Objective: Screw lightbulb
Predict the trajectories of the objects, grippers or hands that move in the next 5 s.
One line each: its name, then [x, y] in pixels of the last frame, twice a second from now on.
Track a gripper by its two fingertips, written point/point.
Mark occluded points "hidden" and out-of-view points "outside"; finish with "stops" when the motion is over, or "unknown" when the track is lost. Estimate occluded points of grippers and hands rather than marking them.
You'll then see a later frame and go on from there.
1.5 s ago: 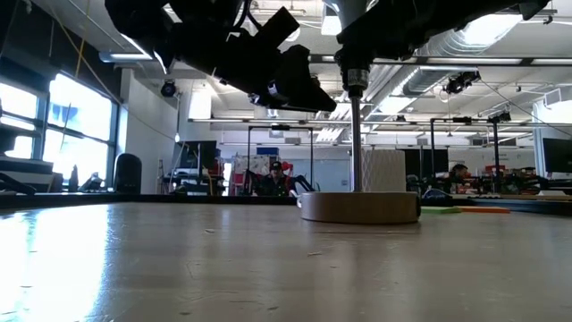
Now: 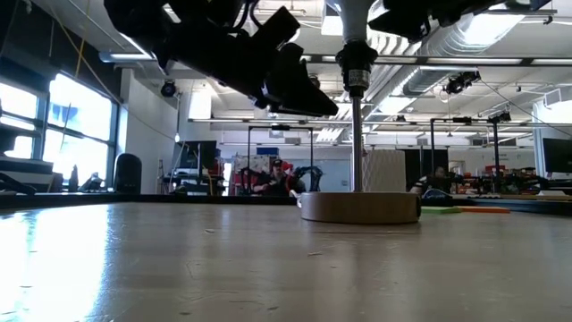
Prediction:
lamp with round wooden base: [357, 136] [357, 136] [356, 136] [356, 136] [356, 137] [355, 137] [355, 138] [354, 140] [351, 140] [347, 140] [357, 140]
white lightbulb: [353, 0] [353, 1] [353, 2] [351, 3] [348, 5] [348, 10] [349, 15] [350, 21] stops
robot's left gripper: [324, 115]/[337, 114] [330, 110]/[342, 106] [347, 105]/[359, 100] [348, 102]/[357, 96] [349, 102]/[356, 98] [346, 107]/[351, 107] [342, 98]/[348, 100] [342, 117]/[348, 114] [373, 112]/[373, 101] [366, 101]/[362, 92] [376, 101]/[377, 94]
robot's right gripper: [385, 7]/[371, 27] [371, 22]/[356, 42] [363, 11]/[340, 35] [360, 17]/[338, 39] [350, 27]/[339, 40] [342, 47]/[339, 56] [345, 60]/[351, 68] [340, 60]/[345, 68] [334, 62]/[337, 70] [334, 60]/[336, 69] [337, 67]/[341, 75]

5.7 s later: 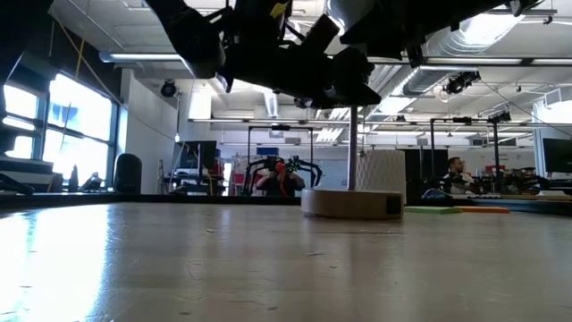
lamp with round wooden base: [353, 135] [348, 135] [346, 139] [345, 139] [350, 136] [341, 131] [328, 129] [338, 135] stops
white lightbulb: [355, 4] [355, 6] [345, 14] [344, 14] [344, 10] [346, 6] [349, 6] [348, 12] [341, 14] stops
robot's left gripper: [371, 95]/[381, 93] [365, 102]/[377, 100] [357, 97]/[366, 90] [359, 99]/[356, 90] [363, 94]/[361, 85] [352, 88]/[360, 86] [345, 81]/[356, 78] [348, 94]/[362, 91] [345, 104]/[358, 102] [349, 109]/[350, 101] [347, 90]/[348, 83]
robot's right gripper: [344, 61]/[350, 69] [341, 61]/[347, 69] [333, 61]/[337, 70] [332, 59]/[335, 68] [332, 55]/[334, 65] [334, 47]/[338, 56] [334, 42]/[340, 51] [333, 52]/[339, 61] [328, 56]/[333, 65] [327, 55]/[330, 64] [326, 51]/[329, 62]

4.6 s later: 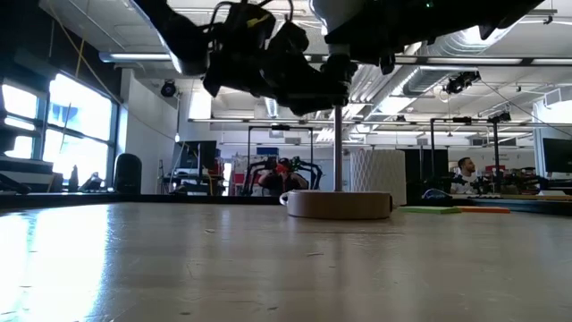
lamp with round wooden base: [339, 138] [342, 138] [330, 139] [330, 137] [333, 137] [345, 135] [352, 131] [354, 131] [344, 131] [327, 136] [325, 135]
white lightbulb: [339, 14] [340, 14] [336, 19] [334, 17] [338, 14] [343, 6] [349, 0] [343, 0] [333, 0] [327, 3] [333, 6]
robot's left gripper: [350, 100]/[348, 89] [347, 91]/[350, 85] [332, 95]/[342, 92] [333, 95]/[343, 92] [333, 99]/[343, 96] [349, 95]/[356, 89] [355, 91]/[360, 84] [355, 93]/[360, 86] [342, 98]/[350, 96] [325, 103]/[333, 104] [323, 99]/[330, 99]
robot's right gripper: [327, 53]/[330, 63] [327, 53]/[330, 63] [320, 62]/[327, 72] [318, 60]/[326, 71] [338, 48]/[342, 64] [362, 32]/[346, 55] outside/[337, 23] [351, 13]/[336, 26] [335, 24]/[325, 37] [323, 49]/[324, 58] [324, 47]/[329, 59]

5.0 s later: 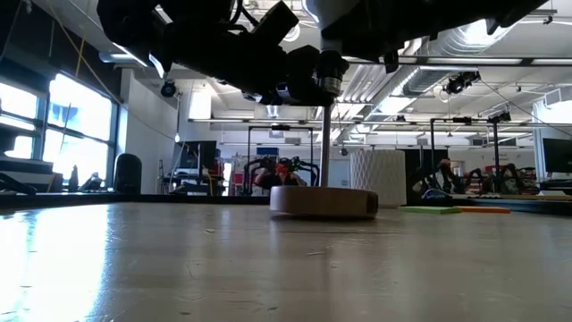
lamp with round wooden base: [325, 135] [321, 135] [315, 137] [308, 138] [305, 140] [305, 140] [305, 140] [304, 140] [303, 139] [300, 138] [290, 138]
white lightbulb: [333, 6] [340, 10] [328, 14] [316, 18] [308, 21] [307, 21] [307, 21] [305, 21] [300, 21] [295, 21] [289, 21]
robot's left gripper: [323, 99]/[330, 99] [322, 100]/[329, 101] [337, 102]/[342, 101] [330, 127]/[334, 128] [306, 162]/[311, 167] [263, 149]/[268, 152] [258, 116]/[263, 112] [270, 124]/[276, 120] [278, 129]/[284, 126] [275, 132]/[282, 128] [271, 135]/[278, 134]
robot's right gripper: [324, 47]/[329, 59] [331, 49]/[333, 66] [370, 31]/[354, 52] [366, 37]/[352, 56] [370, 47]/[355, 67] [343, 60]/[332, 76] [323, 36]/[305, 56] [322, 34]/[293, 53] [312, 46]/[291, 58] [302, 51]/[289, 59] [301, 58]/[291, 67]

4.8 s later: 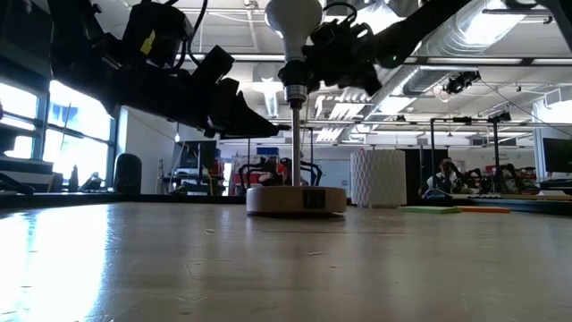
lamp with round wooden base: [296, 138] [282, 139] [272, 140] stops
white lightbulb: [294, 21] [281, 22] [271, 23] stops
robot's left gripper: [272, 135]/[279, 134] [270, 134]/[278, 133] [269, 133]/[277, 132] [268, 132]/[276, 131] [267, 131]/[275, 130] [263, 127]/[272, 126] [260, 112]/[270, 111] [241, 100]/[252, 101] [210, 101]/[220, 103] [195, 102]/[205, 104] [191, 120]/[197, 116]
robot's right gripper: [303, 52]/[292, 61] [288, 63]/[281, 71] [284, 82]/[284, 87] [298, 80]/[298, 85] [312, 67]/[314, 71] [355, 63]/[357, 67] [362, 25]/[357, 37] [341, 15]/[337, 33] [301, 18]/[300, 40] [301, 26]/[299, 48] [301, 30]/[300, 50]

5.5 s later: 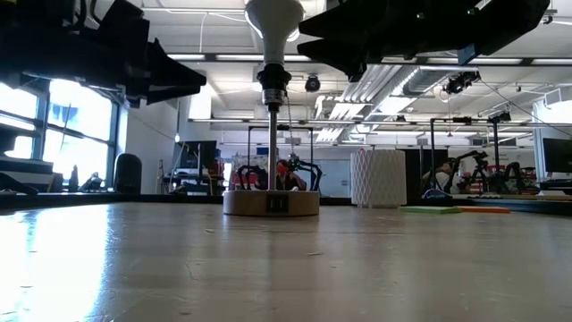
robot's left gripper: [201, 89]/[206, 82] [203, 85]/[208, 78] [204, 84]/[209, 76] [229, 31]/[234, 20] [241, 9]/[249, 0] [251, 22]/[257, 12] [242, 6]/outside [245, 13]/[251, 2] [244, 17]/[250, 7] [237, 24]/[244, 17] [241, 17]/[245, 7]
robot's right gripper: [301, 31]/[300, 50] [306, 16]/[300, 42] [304, 22]/[300, 48] [314, 9]/[315, 30] [307, 9]/[312, 26] [308, 14]/[311, 30] [309, 8]/[309, 26] [303, 3]/[302, 23] outside/[299, 15] outside [306, 7]/[308, 27]

